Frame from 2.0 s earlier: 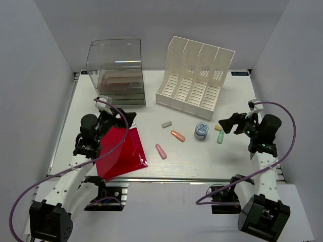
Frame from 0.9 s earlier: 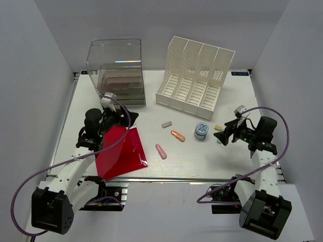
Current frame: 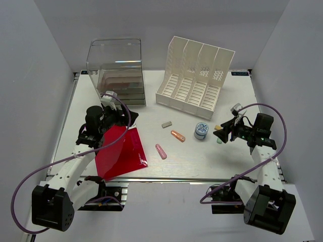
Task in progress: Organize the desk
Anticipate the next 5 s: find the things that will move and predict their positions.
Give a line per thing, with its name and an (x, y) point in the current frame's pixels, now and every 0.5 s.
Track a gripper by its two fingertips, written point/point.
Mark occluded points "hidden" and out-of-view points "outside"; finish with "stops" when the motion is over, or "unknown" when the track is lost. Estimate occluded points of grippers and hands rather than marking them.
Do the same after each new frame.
robot's left gripper: (124, 111)/(137, 113) (124, 111)/(137, 114) (125, 111)/(137, 114) (120, 109)/(121, 109) (112, 106)/(118, 97) (115, 100)/(116, 96) (117, 90)/(118, 86) (117, 88)/(118, 86) (118, 88)/(118, 87) (116, 87)/(116, 86) (115, 85)/(115, 85)
robot's right gripper: (214, 131)/(220, 125) (214, 131)/(221, 125) (214, 131)/(221, 124) (215, 129)/(220, 125) (215, 129)/(218, 126) (213, 129)/(216, 126) (213, 129)/(215, 126) (213, 129)/(215, 127) (213, 129)/(215, 127) (213, 129)/(215, 127) (205, 134)/(212, 127)

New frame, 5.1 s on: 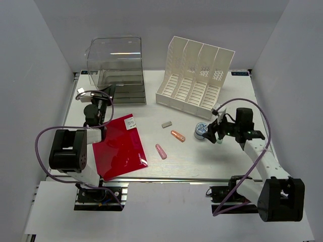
blue round jar with patterned lid: (201, 131) (201, 131) (201, 131) (201, 131) (201, 130) (198, 123) hidden hidden (132, 85) (131, 79) (129, 75)
robot's left gripper: (115, 85)/(115, 84) (114, 83)/(115, 82) (114, 81)/(114, 80) (113, 78)/(113, 78) (113, 78)/(114, 78) (113, 74)/(113, 74) (113, 71)/(113, 71) (112, 70)/(113, 69) (113, 70)/(113, 69) (112, 68)/(112, 68) (112, 67)/(112, 67)
robot's right gripper: (202, 134)/(209, 125) (198, 130)/(206, 120) (197, 131)/(204, 123) (198, 134)/(206, 125) (198, 135)/(205, 126) (191, 115)/(194, 103) (160, 112)/(157, 99) (142, 108)/(137, 98) (132, 93)/(129, 84) (134, 84)/(131, 76) (131, 82)/(128, 74)

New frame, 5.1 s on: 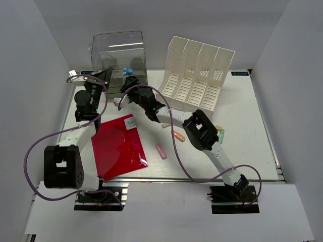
blue round jar with patterned lid: (129, 75) (130, 72) (131, 71) (132, 71) (131, 66) (129, 59) (133, 65) (134, 66) stops
robot's left gripper: (111, 68)/(111, 68) (110, 82)/(110, 81) (112, 85)/(112, 85) (109, 74)/(109, 74) (109, 70)/(109, 70) (109, 66)/(109, 66) (109, 66)/(110, 66) (110, 66)/(110, 66) (110, 67)/(110, 66) (111, 72)/(111, 71) (113, 87)/(113, 86)
robot's right gripper: (130, 81)/(128, 74) (132, 77)/(129, 69) (133, 77)/(130, 69) (134, 78)/(132, 71) (134, 76)/(132, 68) (131, 66)/(130, 59) (134, 71)/(133, 63) (134, 72)/(134, 61) (136, 78)/(136, 69) (147, 97)/(147, 97) (175, 100)/(176, 96)

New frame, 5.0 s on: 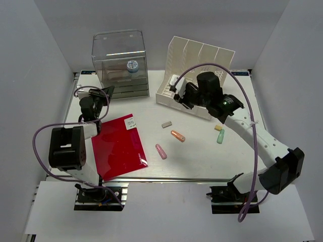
robot's left gripper: (113, 87)/(113, 86) (116, 97)/(119, 90) (126, 98)/(127, 94) (127, 87)/(128, 83) (128, 87)/(129, 84) (126, 90)/(127, 87) (126, 87)/(127, 86) (126, 88)/(126, 88) (126, 96)/(126, 96) (125, 101)/(126, 95) (126, 96)/(128, 94)
robot's right gripper: (175, 100)/(176, 96) (180, 113)/(183, 109) (187, 116)/(187, 116) (187, 115)/(187, 115) (187, 115)/(187, 115) (188, 115)/(188, 115) (188, 115)/(188, 115) (189, 115)/(189, 115) (189, 114)/(189, 114) (187, 119)/(191, 112) (190, 118)/(190, 117)

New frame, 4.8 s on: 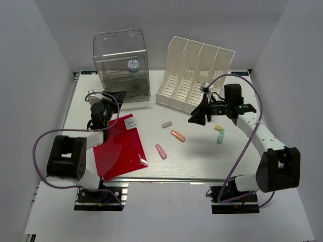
pink highlighter: (161, 151) (161, 151) (161, 151) (161, 151) (161, 151) (160, 151) hidden hidden hidden hidden (135, 94)
robot's left gripper: (123, 99)/(126, 91) (135, 116)/(139, 115) (154, 146)/(163, 146) (158, 149)/(171, 149) (155, 153)/(165, 152) (156, 147)/(160, 147) (154, 106)/(157, 109) (136, 87)/(139, 90) (132, 87)/(135, 90) (126, 78)/(135, 84) (135, 100)/(140, 102)
robot's right gripper: (188, 120)/(190, 114) (193, 126)/(197, 121) (202, 124)/(208, 119) (204, 121)/(211, 115) (206, 120)/(212, 115) (208, 118)/(208, 118) (207, 119)/(207, 119) (207, 120)/(207, 120) (206, 121)/(207, 120) (204, 125)/(208, 119) (188, 137)/(190, 132)

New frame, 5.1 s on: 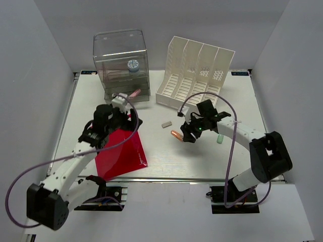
orange highlighter: (178, 136) (178, 136) (177, 133) (176, 128) hidden hidden hidden (129, 88) stops
robot's left gripper: (129, 116)/(142, 120) (118, 116)/(133, 120) (114, 115)/(131, 119) (111, 115)/(128, 118) (108, 115)/(124, 117) (107, 114)/(124, 117) (107, 114)/(124, 117) (110, 115)/(127, 118) (115, 116)/(131, 121) stops
robot's right gripper: (183, 140)/(187, 133) (178, 141)/(182, 133) (179, 137)/(180, 134) (172, 113)/(173, 109) (145, 92)/(145, 87) (135, 89)/(135, 85) (134, 92)/(135, 84) (159, 85)/(160, 84) (201, 126)/(210, 116) (213, 140)/(222, 137) (215, 138)/(226, 138)

